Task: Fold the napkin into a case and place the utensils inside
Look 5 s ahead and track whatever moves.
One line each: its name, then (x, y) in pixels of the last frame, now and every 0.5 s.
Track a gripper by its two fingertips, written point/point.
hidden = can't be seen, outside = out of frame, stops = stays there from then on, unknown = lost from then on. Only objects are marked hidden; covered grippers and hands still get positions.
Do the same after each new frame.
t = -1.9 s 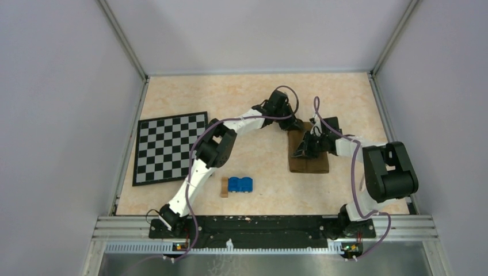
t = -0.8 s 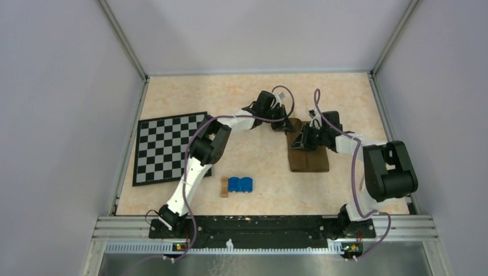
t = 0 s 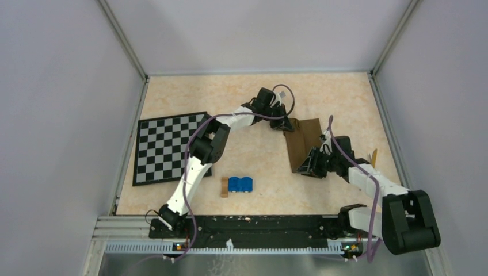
brown cloth napkin: (304, 146) (298, 144) (289, 147) (286, 148) (288, 148) (286, 150) (284, 153) (286, 156) (290, 146) (288, 145) (282, 144)
robot's left gripper: (293, 130)/(293, 130) (285, 122)/(291, 120) (263, 136)/(274, 135) (286, 160)/(301, 166) (291, 164)/(302, 170) (292, 168)/(292, 168) (291, 170)/(291, 170) (290, 165)/(298, 167) (283, 134)/(283, 134) (286, 141)/(286, 141) (286, 140)/(286, 140)
robot's right gripper: (297, 170)/(301, 172) (296, 152)/(300, 154) (275, 151)/(282, 153) (325, 134)/(337, 142) (321, 143)/(332, 150) (308, 145)/(317, 155) (301, 144)/(305, 150) (303, 146)/(303, 146) (304, 135)/(305, 135) (291, 132)/(291, 132) (282, 130)/(282, 130)

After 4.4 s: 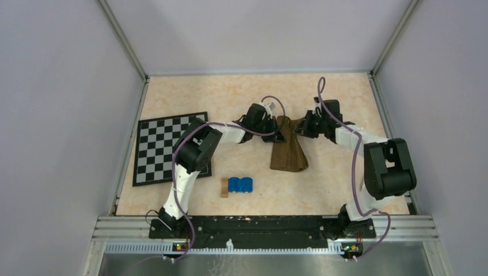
robot's left gripper: (286, 141)/(286, 141) (286, 141)/(286, 141) (277, 143)/(281, 143) (269, 143)/(271, 143) (271, 144)/(273, 144) (267, 143)/(278, 142) (275, 146)/(277, 146) stops
robot's right gripper: (294, 132)/(294, 132) (282, 131)/(282, 131) (283, 130)/(283, 131) (280, 133)/(280, 133) (276, 135)/(276, 135) (275, 135)/(275, 135) (272, 132)/(278, 135) (276, 123)/(283, 125) (278, 124)/(288, 128) (281, 123)/(290, 127) (275, 118)/(282, 120)

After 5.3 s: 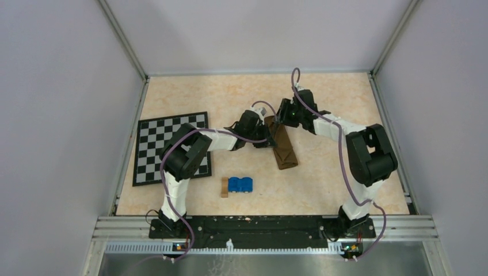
brown cloth napkin: (281, 143) (281, 143) (278, 144) (278, 145) (278, 146) (278, 146) (278, 146) (279, 148) (279, 150) stops
robot's left gripper: (276, 146)/(276, 146) (276, 146)/(277, 146) (259, 131)/(267, 130) (265, 122)/(268, 122) (265, 123)/(268, 124) (262, 124)/(265, 125) (262, 124)/(266, 126) (263, 126)/(263, 126) (265, 129)/(265, 129) stops
robot's right gripper: (273, 120)/(281, 122) (277, 123)/(278, 123) (275, 123)/(275, 123) (273, 124)/(273, 124) (273, 124)/(273, 124) (272, 124)/(273, 124) (272, 124)/(272, 124) (272, 125)/(272, 125) (263, 130)/(267, 130) stops

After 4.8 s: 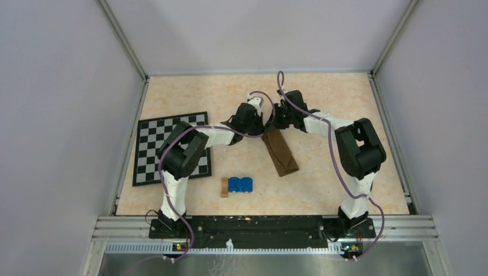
robot's right gripper: (266, 126)/(266, 126) (267, 132)/(267, 132) (267, 135)/(268, 135) (265, 135)/(265, 135) (262, 136)/(262, 136) (265, 133)/(269, 135) (262, 134)/(263, 134) (258, 135)/(260, 136) (267, 132)/(267, 132) (261, 140)/(261, 140) (257, 139)/(258, 140)

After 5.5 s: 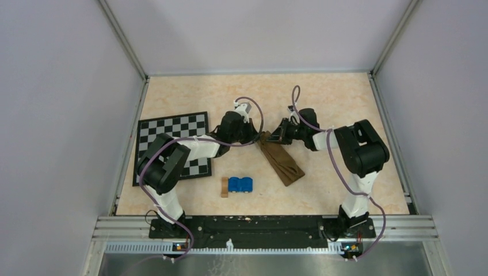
robot's left gripper: (261, 137)/(261, 137) (258, 139)/(258, 139) (243, 135)/(249, 134) (251, 145)/(251, 145) (250, 145)/(251, 145) stops
robot's right gripper: (266, 139)/(266, 139) (254, 142)/(254, 142) (257, 142)/(257, 143) (253, 144)/(254, 144) (259, 139)/(260, 139) (250, 141)/(250, 141) (259, 144)/(259, 144) (258, 144)/(259, 144) (257, 140)/(259, 141) (254, 143)/(254, 143) (259, 143)/(259, 143)

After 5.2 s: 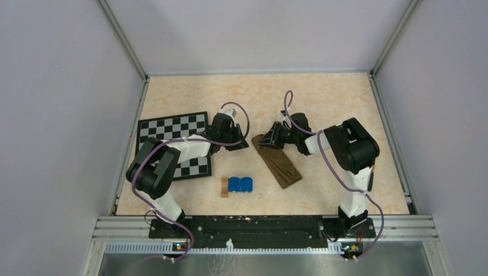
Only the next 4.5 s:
robot's left gripper: (246, 146)/(248, 146) (261, 141)/(262, 141) (265, 143)/(266, 142) (262, 149)/(267, 148) (267, 172)/(269, 170) (269, 172)/(269, 172) (270, 172)/(270, 172) (257, 167)/(258, 166) (268, 156)/(268, 156) (267, 156)/(267, 156)
robot's right gripper: (258, 143)/(260, 144) (265, 141)/(268, 142) (271, 158)/(273, 158) (275, 161)/(283, 159) (274, 174)/(283, 169) (279, 172)/(279, 171) (272, 172)/(272, 172) (272, 174)/(272, 174) (272, 174)/(272, 174) (263, 168)/(271, 163)

